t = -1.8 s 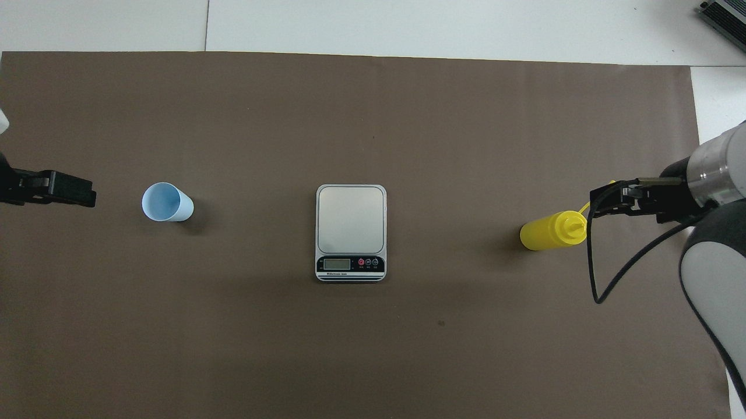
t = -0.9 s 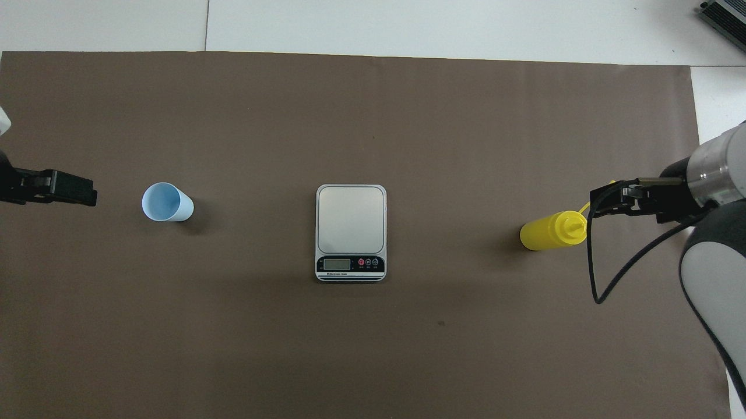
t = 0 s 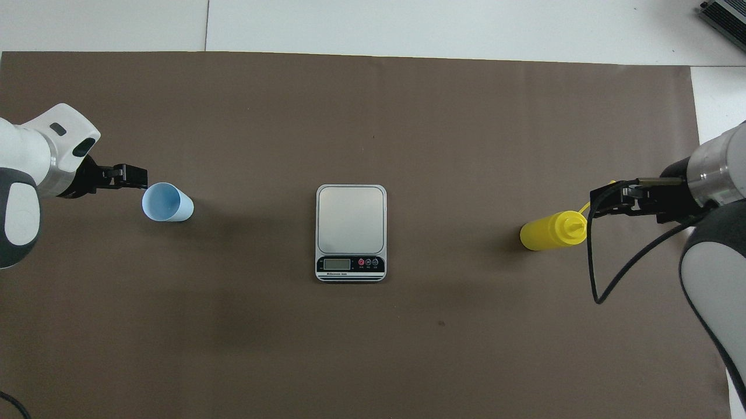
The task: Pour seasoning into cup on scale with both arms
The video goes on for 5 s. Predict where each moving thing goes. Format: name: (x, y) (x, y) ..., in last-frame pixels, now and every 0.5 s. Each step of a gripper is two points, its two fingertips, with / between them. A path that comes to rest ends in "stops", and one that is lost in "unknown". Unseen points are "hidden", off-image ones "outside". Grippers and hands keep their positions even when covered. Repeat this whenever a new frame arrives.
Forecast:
light blue cup: (168, 203) (168, 203) (168, 203) (168, 202) (164, 180) (199, 169) (247, 172) (315, 186) (344, 196) (346, 203) (346, 205)
robot's left gripper: (140, 183)/(91, 187) (153, 190)/(112, 204) (161, 195)/(122, 208) (152, 200)/(149, 202) (130, 181)/(128, 182) (186, 172)/(184, 173) (278, 180)/(276, 181) (316, 189)/(314, 190) (328, 203)/(326, 204) (330, 206)/(328, 207) (339, 202)/(317, 209)

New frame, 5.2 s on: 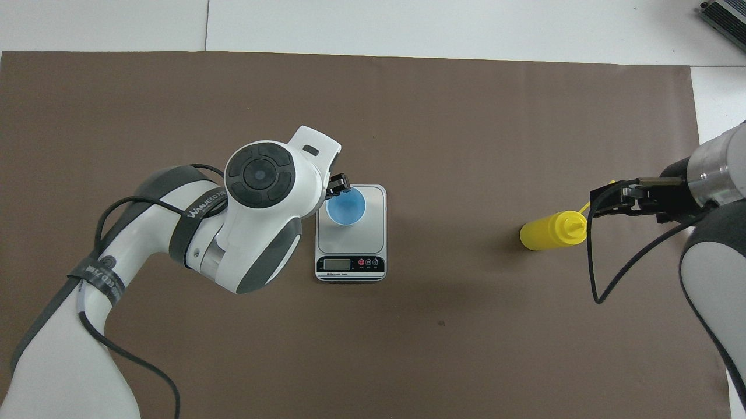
robot's left gripper: (334, 192)/(299, 204) (255, 169)/(204, 180) (191, 179)/(136, 182) (155, 187)/(99, 186) (109, 185)/(47, 185) (111, 188)/(49, 188) (87, 180)/(23, 183) stops
robot's right gripper: (658, 215)/(596, 210) (658, 215)/(596, 210) (658, 215)/(596, 210) (655, 215)/(592, 210) (674, 217)/(618, 221) (660, 220)/(625, 244) (632, 225)/(613, 258) (602, 226)/(587, 260) (570, 221)/(556, 256) (554, 214)/(539, 249) (542, 208)/(528, 236)

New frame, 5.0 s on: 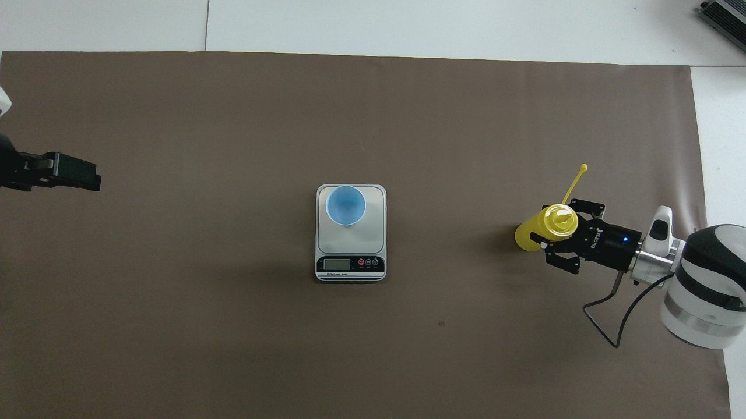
yellow squeeze bottle: (547, 226) (542, 209) (537, 194) (499, 187) (449, 187) (445, 177) (433, 176) (418, 178) (412, 176) (420, 173) (420, 173)
robot's right gripper: (541, 208)/(528, 234) (533, 195)/(523, 216) (523, 183)/(516, 207) (471, 176)/(461, 201) (437, 175)/(430, 198) (429, 160)/(426, 183) (407, 166)/(408, 189) (395, 163)/(401, 184) (393, 163)/(402, 184) (402, 162)/(412, 182) (403, 162)/(412, 182)

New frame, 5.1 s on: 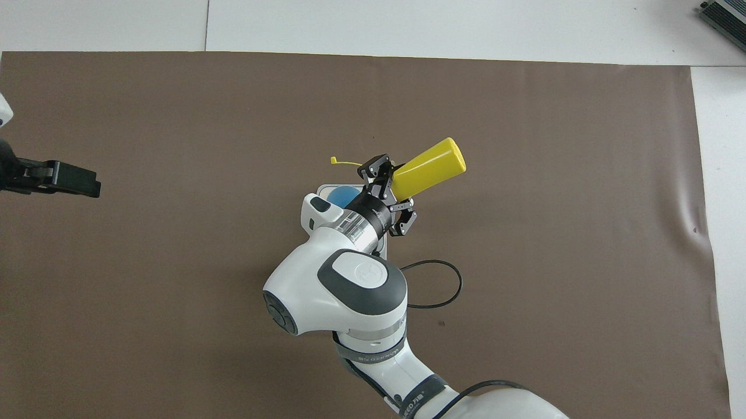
yellow squeeze bottle: (420, 173) (421, 175) (427, 182) (467, 183) (502, 175) (532, 164) (549, 176) (542, 185) (541, 196) stops
robot's left gripper: (92, 188)/(28, 186) (92, 188)/(28, 186) (92, 188)/(28, 186) (93, 189)/(29, 187) (107, 184)/(44, 183) (119, 183)/(57, 184) (110, 192)/(48, 188) (102, 194)/(39, 189) stops
robot's right gripper: (404, 162)/(413, 182) (407, 167)/(414, 188) (427, 162)/(426, 186) (451, 165)/(442, 189) (489, 160)/(478, 184) (527, 157)/(520, 180) (534, 162)/(527, 184) (527, 172)/(520, 192) (531, 182)/(524, 201) (539, 177)/(524, 214) (557, 186)/(546, 227)

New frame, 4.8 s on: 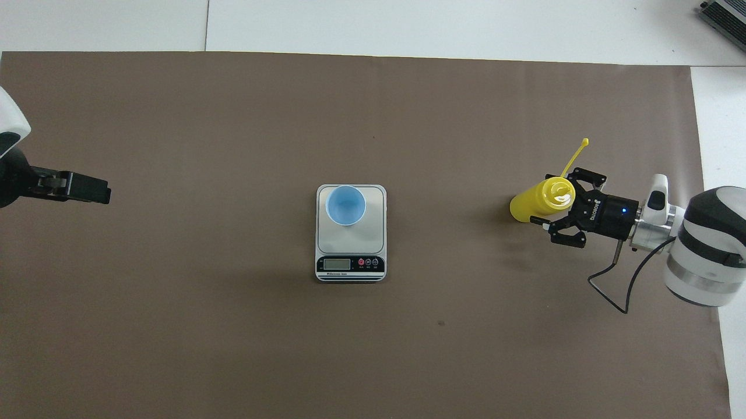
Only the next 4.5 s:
robot's right gripper: (545, 179)/(532, 217) (573, 188)/(563, 229) (610, 178)/(595, 220) (606, 183)/(577, 218) (616, 183)/(568, 205) (637, 175)/(578, 190) (650, 193)/(587, 193) (652, 199)/(589, 196) (645, 210)/(582, 203) (653, 209)/(588, 204)

